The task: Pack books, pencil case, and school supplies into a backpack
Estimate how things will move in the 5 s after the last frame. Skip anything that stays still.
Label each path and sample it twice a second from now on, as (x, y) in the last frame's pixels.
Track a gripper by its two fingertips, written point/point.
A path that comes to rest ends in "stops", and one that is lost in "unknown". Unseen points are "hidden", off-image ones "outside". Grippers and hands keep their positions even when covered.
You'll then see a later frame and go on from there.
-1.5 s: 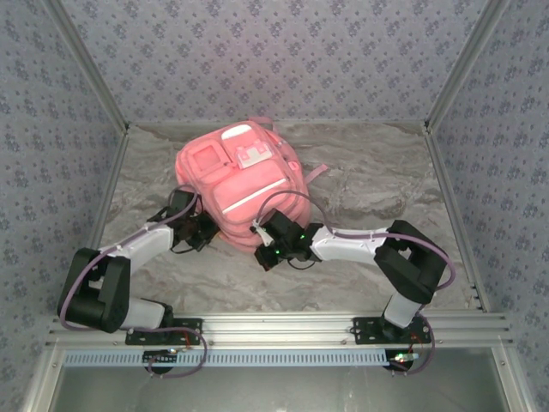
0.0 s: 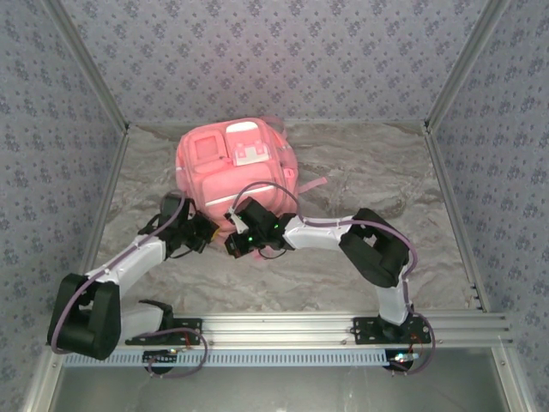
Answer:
robot's left gripper: (205, 226)/(205, 226) (201, 226)/(201, 226) (197, 222)/(197, 222) (170, 230)/(177, 217) (188, 247)/(194, 233) (193, 242)/(198, 233) (198, 237)/(198, 237) (197, 237)/(197, 237) (181, 239)/(187, 231) (172, 247)/(180, 233) (180, 247)/(186, 234)
robot's right gripper: (228, 246)/(228, 246) (238, 249)/(238, 248) (245, 243)/(245, 243) (220, 249)/(220, 249) (215, 248)/(215, 248) (215, 249)/(215, 249) (221, 248)/(221, 248) (233, 248)/(233, 248) (236, 247)/(236, 247) (214, 250)/(214, 250) (209, 251)/(209, 251)

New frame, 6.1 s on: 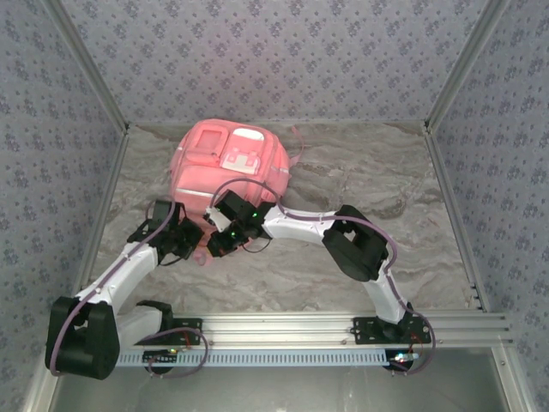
pink backpack: (227, 182) (227, 182) (226, 182) (224, 183) (221, 183) (221, 183) (221, 183) (221, 183) (222, 183) (232, 185) (243, 187)
robot's left gripper: (187, 233)/(187, 233) (188, 232)/(188, 232) (185, 230)/(186, 230) (174, 237)/(182, 227) (181, 239)/(187, 226) (188, 234)/(188, 233) (186, 233)/(186, 233) (184, 231)/(184, 231) (184, 231)/(184, 231) (184, 230)/(184, 230) (212, 228)/(212, 228)
robot's right gripper: (210, 252)/(210, 252) (223, 248)/(223, 248) (238, 238)/(238, 238) (227, 243)/(227, 243) (213, 244)/(213, 244) (216, 247)/(216, 247) (228, 244)/(228, 244) (244, 234)/(244, 234) (253, 225)/(253, 225) (267, 215)/(267, 215) (286, 212)/(286, 212)

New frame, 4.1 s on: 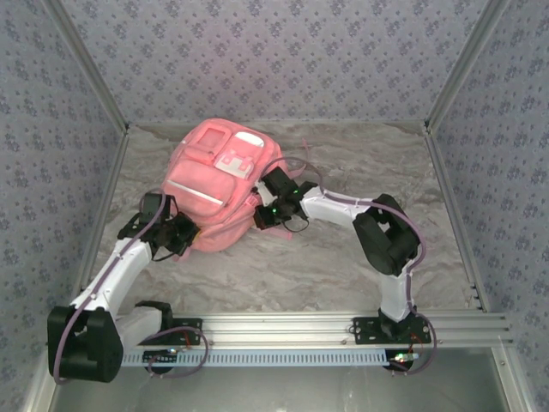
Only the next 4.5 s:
pink backpack: (222, 183) (234, 185) (246, 187) (258, 189) (271, 191) (276, 191) stops
robot's left gripper: (184, 230)/(184, 230) (185, 230)/(185, 230) (221, 227)/(221, 227) (263, 231)/(263, 231) (280, 229)/(288, 224) (270, 218)/(296, 212) (174, 165)/(209, 162) (138, 214)/(166, 204) (142, 204)/(171, 196) (143, 203)/(171, 195)
robot's right gripper: (258, 221)/(258, 221) (268, 214)/(268, 214) (292, 212)/(292, 212) (319, 215)/(324, 216) (335, 212)/(353, 215) (336, 195)/(367, 198) (333, 177)/(365, 171) (349, 181)/(382, 175) (377, 211)/(406, 216) (368, 191)/(398, 193)

